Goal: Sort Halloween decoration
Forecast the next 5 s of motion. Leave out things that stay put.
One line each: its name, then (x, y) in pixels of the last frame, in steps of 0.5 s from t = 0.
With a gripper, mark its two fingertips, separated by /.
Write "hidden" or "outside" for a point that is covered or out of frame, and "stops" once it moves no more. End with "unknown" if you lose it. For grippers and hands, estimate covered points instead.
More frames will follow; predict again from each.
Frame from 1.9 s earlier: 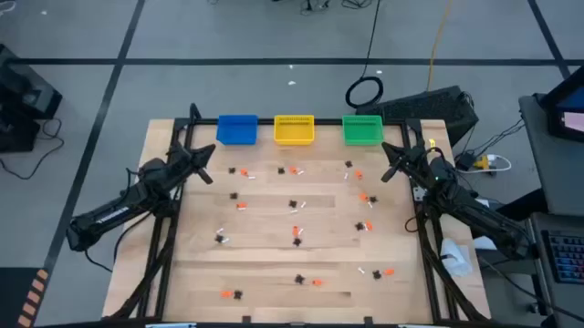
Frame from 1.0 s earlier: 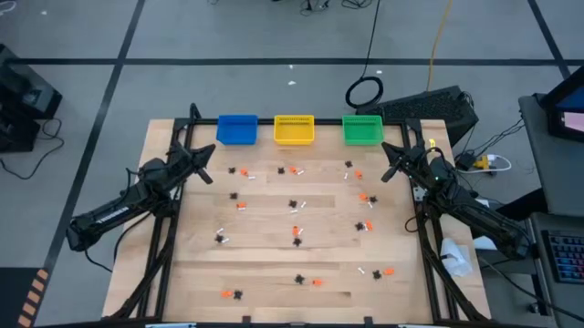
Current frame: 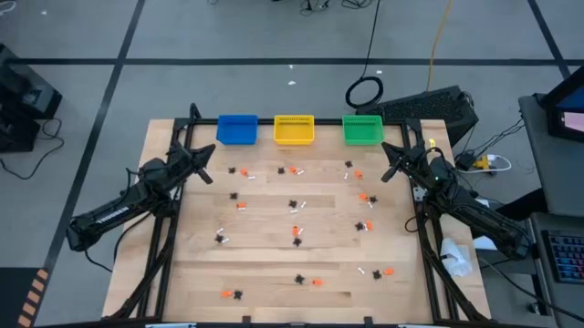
robot's right gripper: (381, 146)/(381, 146) (381, 146)/(381, 146) (382, 144)/(382, 144) (373, 152)/(373, 152) (355, 155)/(355, 155) (350, 158)/(350, 158) (357, 170)/(361, 167) (352, 174)/(358, 170) (356, 176)/(360, 172) (351, 178)/(352, 177) (315, 169)/(316, 167)

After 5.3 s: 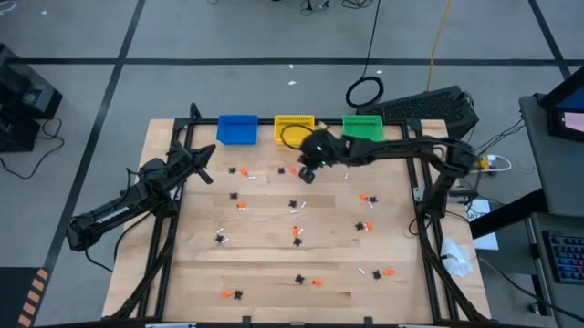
robot's left gripper: (215, 146)/(215, 146) (215, 146)/(215, 146) (215, 146)/(215, 146) (215, 145)/(215, 146) (215, 145)/(215, 145) (218, 148)/(218, 148) (236, 161)/(236, 161) (233, 169)/(233, 169) (232, 166)/(234, 171) (230, 167)/(234, 173) (231, 167)/(231, 167)
robot's right gripper: (298, 157)/(299, 156) (292, 129)/(292, 127) (300, 131)/(301, 128) (296, 121)/(298, 116) (292, 126)/(292, 126) (316, 129)/(316, 129) (318, 129)/(318, 129) (320, 132)/(320, 132) (318, 137)/(318, 137) (316, 141)/(316, 141) (315, 146)/(315, 146)

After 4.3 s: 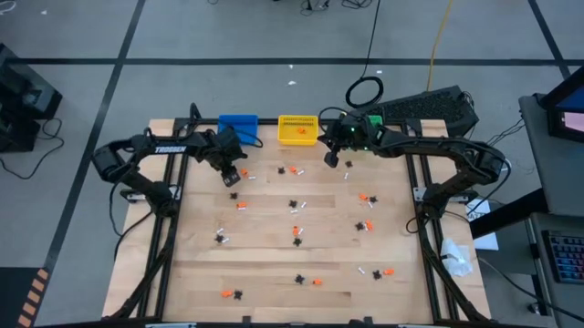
robot's left gripper: (230, 167)/(234, 174) (231, 169)/(232, 171) (233, 153)/(233, 153) (240, 123)/(241, 124) (240, 131)/(241, 131) (238, 131)/(242, 134) (246, 119)/(247, 120) (255, 127)/(255, 127) (259, 146)/(259, 146) (256, 161)/(257, 161) (254, 168)/(254, 169)
robot's right gripper: (317, 138)/(317, 138) (315, 145)/(315, 145) (315, 146)/(315, 146) (313, 149)/(313, 149) (313, 151)/(313, 151) (313, 151)/(313, 151) (313, 152)/(313, 151) (306, 159)/(307, 154) (304, 171)/(305, 163) (302, 174)/(302, 166) (300, 177)/(300, 172)

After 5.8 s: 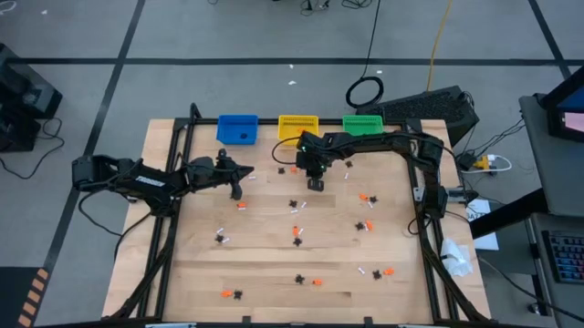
robot's left gripper: (254, 169)/(254, 169) (254, 169)/(254, 169) (254, 168)/(254, 169) (259, 168)/(259, 168) (263, 177)/(263, 177) (240, 213)/(240, 213) (221, 227)/(221, 228) (219, 225)/(222, 230) (221, 227)/(224, 232) (222, 230)/(222, 231) (233, 226)/(233, 226)
robot's right gripper: (306, 174)/(306, 174) (320, 147)/(320, 147) (352, 123)/(352, 123) (353, 130)/(354, 129) (352, 121)/(356, 117) (328, 128)/(328, 128) (316, 138)/(316, 138) stops

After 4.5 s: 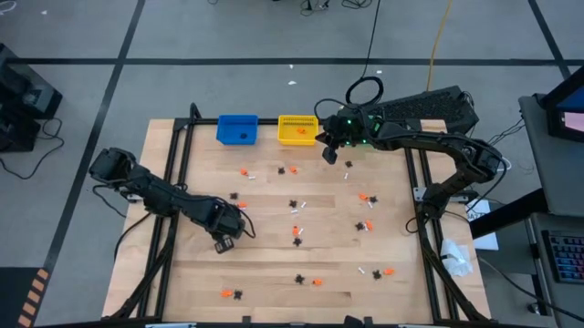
robot's left gripper: (222, 230)/(222, 231) (233, 226)/(233, 226) (268, 200)/(268, 200) (306, 165)/(306, 165) (338, 145)/(338, 145) (352, 133)/(352, 133) (355, 133)/(355, 133) (351, 131)/(351, 131) stops
robot's right gripper: (315, 138)/(315, 138) (316, 138)/(316, 138) (323, 136)/(323, 136) (346, 132)/(346, 132) (359, 129)/(359, 129) stops

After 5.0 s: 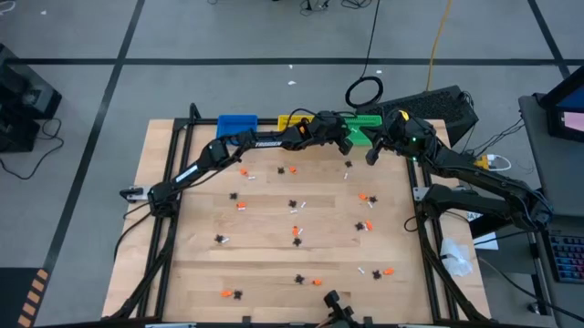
robot's left gripper: (349, 129)/(350, 130) (357, 133)/(357, 133) (361, 148)/(361, 148) (346, 154)/(346, 154) (309, 166)/(309, 166) (279, 174)/(279, 174) (271, 178)/(271, 178) (269, 179)/(269, 179) (255, 177)/(255, 177) stops
robot's right gripper: (360, 127)/(360, 127) (360, 127)/(360, 127) (360, 128)/(360, 128) (361, 129)/(361, 129) (361, 145)/(362, 145) (365, 184)/(368, 179) (363, 200)/(368, 193) (360, 200)/(363, 194) (349, 189)/(349, 188) (316, 152)/(316, 152) (301, 128)/(301, 128)

